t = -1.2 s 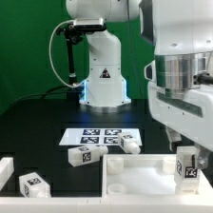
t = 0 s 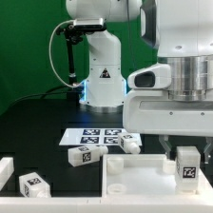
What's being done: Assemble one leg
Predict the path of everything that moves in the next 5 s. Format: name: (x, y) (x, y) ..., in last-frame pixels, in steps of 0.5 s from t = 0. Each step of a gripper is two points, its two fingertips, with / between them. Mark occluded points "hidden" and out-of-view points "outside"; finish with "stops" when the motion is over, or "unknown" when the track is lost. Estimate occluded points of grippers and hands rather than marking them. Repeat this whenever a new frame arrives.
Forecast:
gripper: (171, 160)/(205, 161) (180, 159)/(197, 163) (190, 159)/(196, 166) (178, 158)/(205, 167) (171, 159)/(210, 165) (174, 162)/(206, 166) (187, 161)/(199, 167) (197, 164)/(200, 172) (184, 159)/(210, 168) (174, 161)/outside (172, 165)/(207, 165)

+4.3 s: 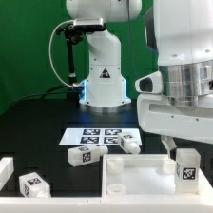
gripper: (179, 160)/outside (169, 165)/(211, 164) (179, 165)/(197, 166) (186, 164)/(198, 170) (193, 164)/(196, 171) (181, 160)/(205, 170) (174, 161)/(211, 169) (172, 164)/(208, 167) (178, 164)/(195, 168) (184, 163)/(189, 170) (189, 163)/(188, 170)

